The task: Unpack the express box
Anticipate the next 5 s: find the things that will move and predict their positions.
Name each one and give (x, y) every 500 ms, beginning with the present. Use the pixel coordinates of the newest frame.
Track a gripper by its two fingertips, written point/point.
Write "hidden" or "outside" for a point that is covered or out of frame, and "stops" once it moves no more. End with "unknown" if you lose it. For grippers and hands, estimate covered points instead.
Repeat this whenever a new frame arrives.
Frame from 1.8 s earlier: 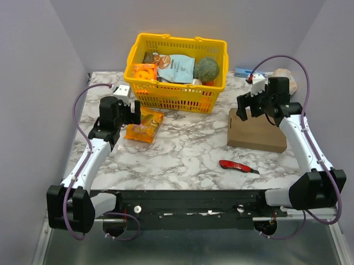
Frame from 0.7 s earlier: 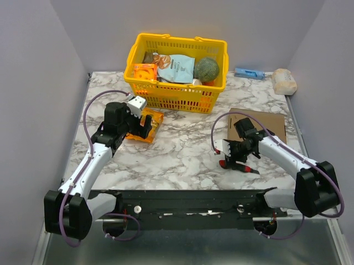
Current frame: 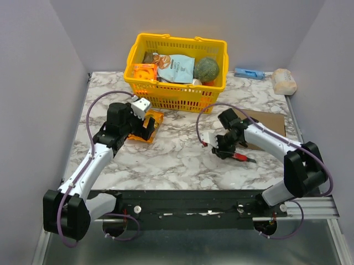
red utility knife: (235, 156) (218, 119) (205, 89) (203, 83) (202, 86) (191, 101) (185, 108) (187, 104) (189, 101) (198, 80) (211, 99)
robot's left gripper: (140, 118)/(155, 128) (164, 109)/(175, 124) (186, 93)/(198, 109) (196, 86)/(207, 97) (201, 91)/(203, 93) (186, 105)/(188, 108) (178, 103)/(179, 106) (183, 99)/(183, 101) (185, 96)/(185, 98) (177, 96)/(181, 112) (181, 84)/(185, 105)
robot's right gripper: (221, 156)/(221, 151) (198, 105)/(200, 97) (201, 74)/(207, 70) (200, 69)/(207, 65) (200, 75)/(208, 71) (209, 71)/(224, 55) (200, 107)/(204, 104) (200, 107)/(200, 107) (199, 107)/(199, 108) (208, 89)/(209, 88) (220, 102)/(220, 100)

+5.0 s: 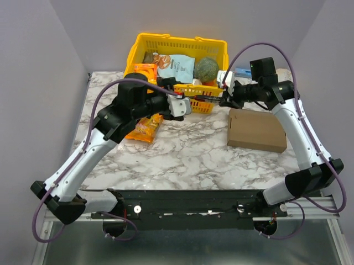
red utility knife: (211, 99) (210, 105) (208, 107) (208, 107) (208, 107) (207, 102) (210, 90) (216, 83) (218, 81) stops
robot's left gripper: (181, 84)/(185, 105) (194, 101)/(194, 116) (194, 102)/(195, 112) (195, 101)/(196, 109) (197, 104)/(197, 112) (197, 106)/(197, 110) (203, 93)/(203, 97) (210, 92)/(211, 96) (213, 91)/(213, 94) stops
robot's right gripper: (220, 102)/(220, 100) (219, 107)/(219, 105) (216, 109)/(216, 107) (215, 108)/(215, 106) (214, 107)/(214, 105) (214, 107)/(214, 105) (225, 77)/(230, 60) (219, 88)/(219, 72) (215, 87)/(215, 76) (213, 86)/(213, 79) (212, 86)/(213, 81)

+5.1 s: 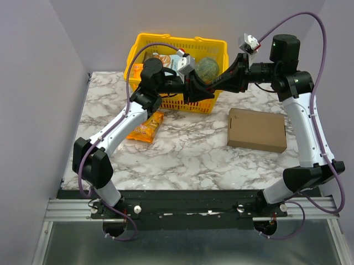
red utility knife: (219, 81) (247, 72) (300, 91) (308, 95) (301, 97) (295, 97) (301, 92) (303, 89) (296, 95) (295, 99) (292, 98)
brown cardboard box: (257, 130) (257, 130) (257, 130) (257, 130) (250, 134) (248, 135) (248, 135) (234, 138) (217, 144) (213, 145) (203, 143)
robot's left gripper: (214, 90)/(214, 93) (200, 95)/(204, 106) (241, 118)/(241, 132) (249, 121)/(252, 130) (223, 141)/(224, 148) (210, 141)/(211, 151) (258, 130)/(261, 140) (222, 146)/(223, 154) (205, 147)/(205, 155) (247, 139)/(251, 150) (227, 151)/(230, 160)
robot's right gripper: (212, 85)/(213, 82) (236, 70)/(239, 68) (309, 89)/(313, 90) (305, 90)/(309, 91) (300, 91)/(305, 92) (293, 95)/(297, 95) (303, 85)/(308, 86) (302, 85)/(306, 86) (294, 90)/(298, 90) (294, 97)/(298, 97) (291, 95)/(295, 95)

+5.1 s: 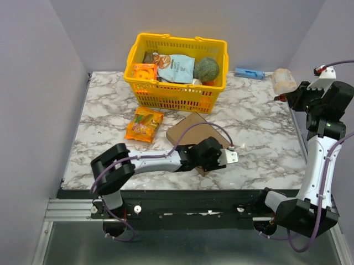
red utility knife: (290, 98) (263, 105) (243, 114) (238, 117) (225, 116) (211, 110) (204, 106) (199, 111) (195, 112) (193, 114) (192, 115)
brown cardboard box: (199, 142) (197, 144) (195, 145) (195, 145) (194, 155) (193, 157) stops
robot's left gripper: (214, 156)/(216, 165) (193, 117)/(200, 129) (177, 119)/(184, 125) (177, 120)/(184, 125) (173, 133)/(179, 137) (174, 134)/(180, 139) (178, 134)/(183, 138) (178, 140)/(180, 146) (182, 144)/(184, 150) (182, 148)/(183, 154) (182, 148)/(184, 153)
robot's right gripper: (289, 94)/(292, 94) (260, 99)/(263, 98) (239, 113)/(241, 111) (233, 117)/(236, 114) (222, 118)/(224, 116) (208, 104)/(210, 102) (200, 107)/(202, 104) (196, 113)/(198, 110) (190, 113)/(192, 110) (188, 116)/(189, 114) (188, 116)/(190, 114)

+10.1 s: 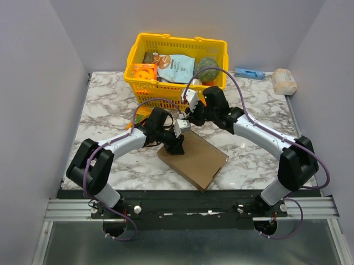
red utility knife: (191, 117) (196, 121) (200, 126) (207, 132) (217, 139) (226, 147) (230, 152) stops
robot's left gripper: (183, 148)/(184, 153) (182, 148)/(184, 152) (182, 148)/(184, 152) (182, 148)/(185, 152) (183, 147)/(185, 152) (184, 147)/(186, 151) (183, 146)/(185, 150) (188, 146)/(189, 150) (204, 154)/(205, 158) (201, 142)/(201, 142) (195, 138)/(195, 139)
robot's right gripper: (187, 119)/(188, 116) (191, 123)/(193, 120) (197, 127)/(198, 124) (204, 132)/(205, 129) (214, 139)/(215, 136) (224, 149)/(226, 146) (227, 152)/(229, 149) (228, 154)/(230, 151) (227, 153)/(229, 150) (228, 152)/(230, 150) (226, 149)/(228, 146)

